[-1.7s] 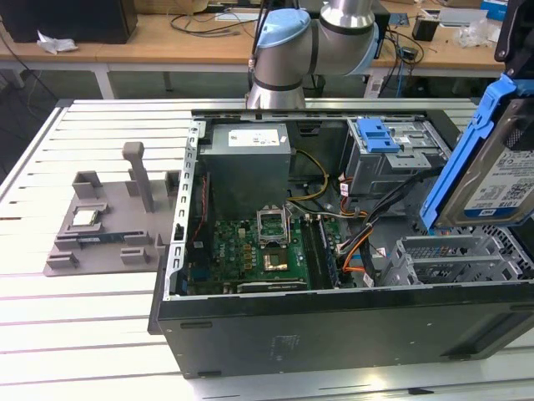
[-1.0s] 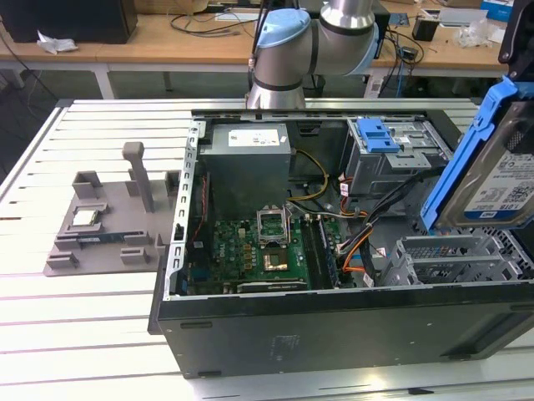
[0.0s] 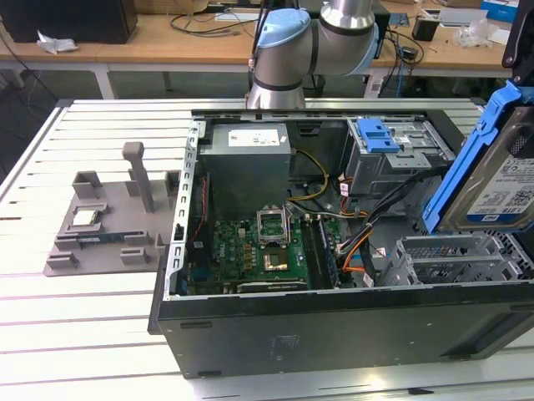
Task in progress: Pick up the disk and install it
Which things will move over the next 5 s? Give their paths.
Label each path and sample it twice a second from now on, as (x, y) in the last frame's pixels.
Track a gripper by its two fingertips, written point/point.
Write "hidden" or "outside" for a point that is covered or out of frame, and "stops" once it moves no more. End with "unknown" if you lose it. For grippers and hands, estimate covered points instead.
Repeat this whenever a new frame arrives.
hard disk in blue caddy: (516, 161) (516, 161) (516, 163) (515, 165) (507, 173) (500, 180) (493, 187) (487, 194) (482, 200) (477, 207) (472, 214)
black two-finger gripper: (522, 153)/(518, 142) (522, 153)/(518, 142) (521, 155)/(517, 144) (520, 158)/(516, 147) (511, 166)/(507, 155) (503, 173)/(499, 163) (495, 181)/(491, 171) (487, 189)/(483, 179) (482, 196)/(478, 186) (476, 204)/(473, 194) (471, 212)/(467, 202)

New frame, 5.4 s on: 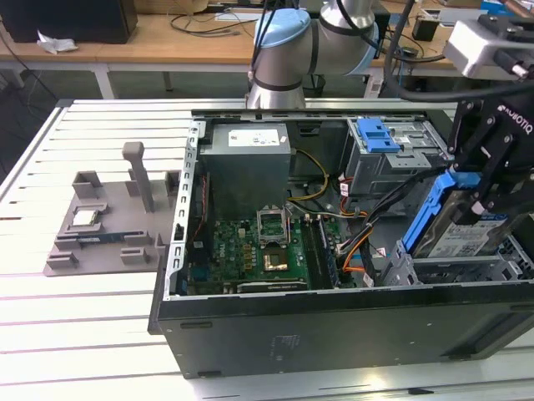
hard disk in blue caddy: (466, 222) (462, 227) (431, 269) stops
black two-finger gripper: (464, 221)/(461, 211) (461, 226)/(457, 216) (464, 230)/(448, 200) (459, 225)/(450, 206) (455, 220)/(451, 211) (454, 217)/(452, 214) (458, 217)/(456, 214) (473, 215)/(472, 212) (485, 214)/(483, 211) (493, 213)/(491, 210) (501, 212)/(499, 209)

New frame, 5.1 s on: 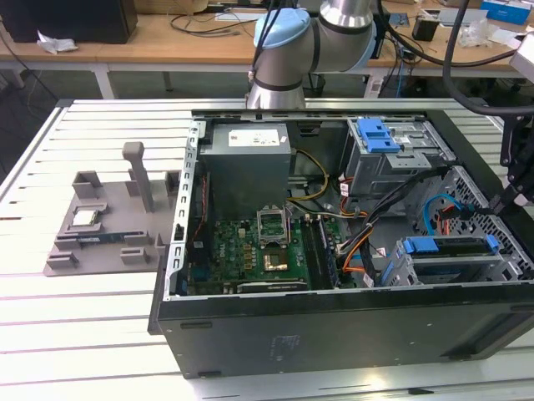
black two-finger gripper: (502, 212)/(501, 209) (506, 216)/(499, 205) (511, 221)/(498, 202) (507, 218)/(493, 198) (500, 214)/(487, 195) (492, 218)/(481, 199) (486, 220)/(476, 202) (481, 223)/(471, 205) (478, 225)/(469, 208) (476, 227)/(468, 211) (478, 223)/(470, 208)

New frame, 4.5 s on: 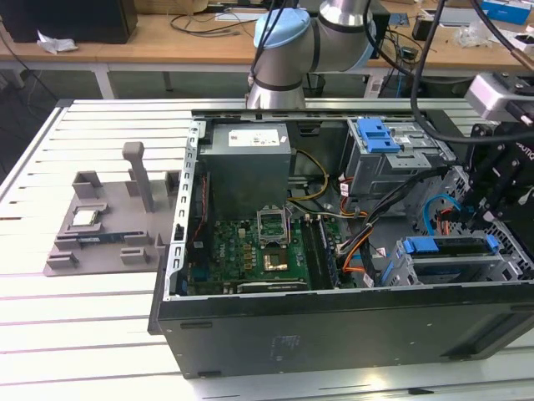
black power connector with coloured wires: (459, 216) (458, 215) (458, 214) (457, 214) (456, 215) (456, 215) (456, 215) (459, 218) (461, 221) (462, 224) (462, 227)
black two-finger gripper: (476, 227)/(468, 211) (478, 223)/(470, 208) (478, 220)/(470, 208) (475, 218)/(470, 209) (472, 216)/(469, 210) (471, 216)/(469, 211) (473, 217)/(470, 212) (478, 224)/(476, 219) (480, 229)/(478, 224) (480, 232)/(477, 227) (479, 235)/(477, 230)

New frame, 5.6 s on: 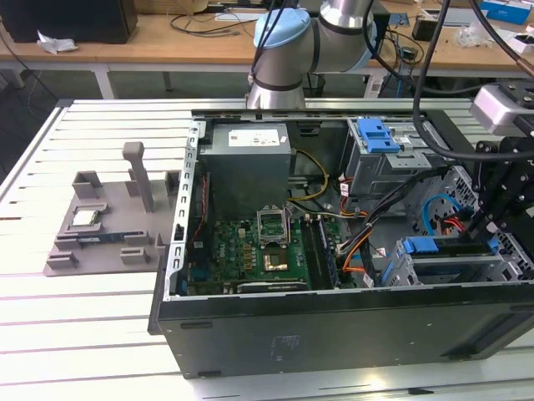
black two-finger gripper: (479, 239)/(476, 234) (480, 239)/(478, 234) (479, 240)/(477, 235) (477, 241)/(475, 236) (478, 241)/(475, 236) (481, 237)/(478, 232) (485, 229)/(483, 224) (490, 220)/(487, 215) (492, 216)/(489, 211) stops

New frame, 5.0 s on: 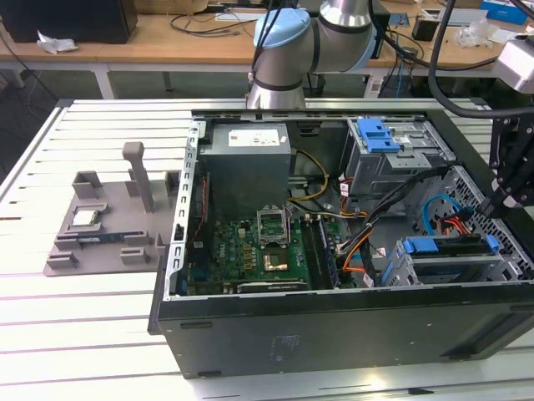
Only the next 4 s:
black two-finger gripper: (492, 215)/(490, 210) (498, 220)/(488, 205) (499, 223)/(485, 203) (492, 224)/(478, 203) (485, 225)/(472, 204) (478, 225)/(466, 204) stops

